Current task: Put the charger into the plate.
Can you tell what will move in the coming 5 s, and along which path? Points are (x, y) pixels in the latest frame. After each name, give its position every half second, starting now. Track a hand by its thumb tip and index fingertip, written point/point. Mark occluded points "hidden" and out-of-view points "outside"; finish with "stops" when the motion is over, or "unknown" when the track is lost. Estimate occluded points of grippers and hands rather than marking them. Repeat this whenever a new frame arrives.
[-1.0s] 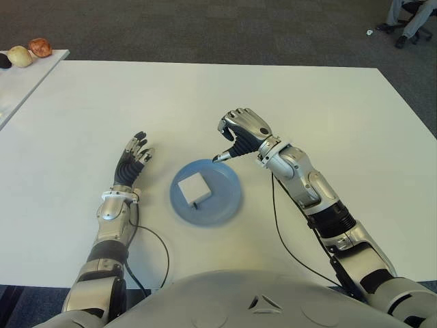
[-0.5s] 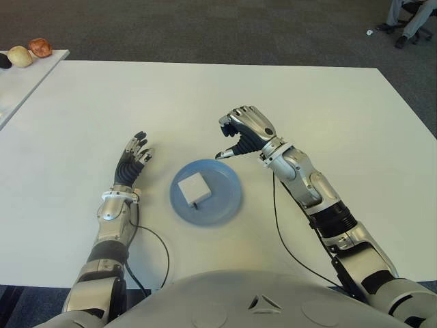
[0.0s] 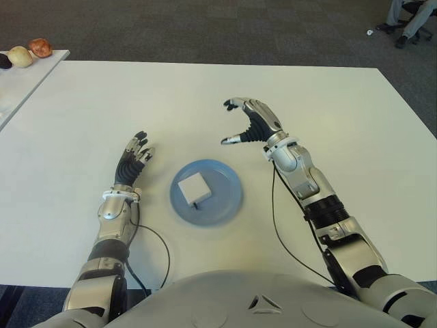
right robot hand: (222, 142)/(225, 104) (216, 115)/(235, 74) (222, 118)/(245, 85) (228, 127)/(249, 101) (230, 134)/(248, 110) (233, 139)/(251, 118) (238, 143)/(255, 124) (241, 141)/(255, 123) (244, 137)/(258, 122) stops

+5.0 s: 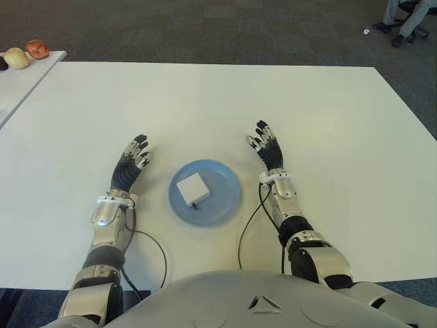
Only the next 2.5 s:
right robot hand: (247, 137)/(260, 122) (248, 139)/(262, 122) (245, 145)/(258, 126) stops

